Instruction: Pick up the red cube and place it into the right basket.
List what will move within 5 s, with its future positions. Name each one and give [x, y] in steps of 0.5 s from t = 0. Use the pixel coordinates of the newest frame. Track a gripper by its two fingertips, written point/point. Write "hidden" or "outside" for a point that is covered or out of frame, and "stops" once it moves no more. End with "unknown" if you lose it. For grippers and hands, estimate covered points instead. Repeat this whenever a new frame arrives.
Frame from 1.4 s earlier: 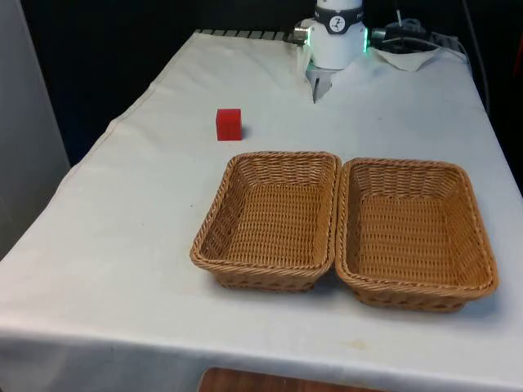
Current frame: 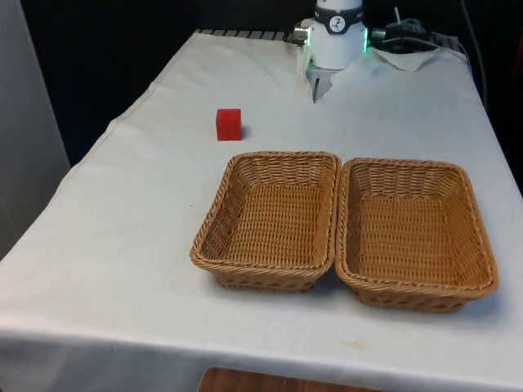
gripper: outside outside outside outside outside outside [224, 56]/[274, 60] [215, 68]/[264, 73] [206, 81]/[254, 86] [200, 93]/[247, 98] [203, 102]/[250, 107]

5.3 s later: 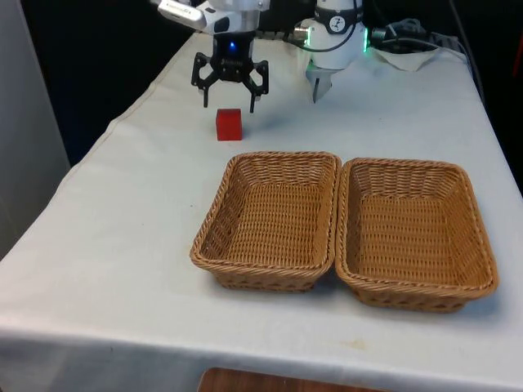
red cube: [229, 124] [229, 124] [231, 124] [237, 124] [236, 121] [237, 108] [237, 94] [231, 84] [228, 91] [235, 112] [243, 133]
gripper: [205, 107]/[252, 113] [211, 113]/[256, 119] [217, 119]/[257, 125] [224, 127]/[252, 131] [222, 123]/[251, 127] [222, 112]/[252, 114] [222, 99]/[252, 100] [215, 89]/[248, 90] [211, 96]/[246, 97] [218, 117]/[254, 119] [225, 138]/[262, 140]

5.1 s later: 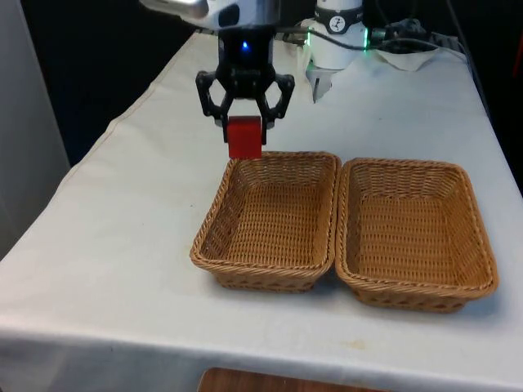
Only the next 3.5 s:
red cube: [244, 137] [256, 169] [268, 200] [269, 206] [269, 212] stops
gripper: [226, 142]/[264, 145] [238, 174]/[275, 176] [249, 206]/[287, 208] [248, 194]/[296, 196] [247, 182]/[304, 184] [250, 161]/[314, 161] [259, 125]/[323, 123] [264, 104]/[329, 100]

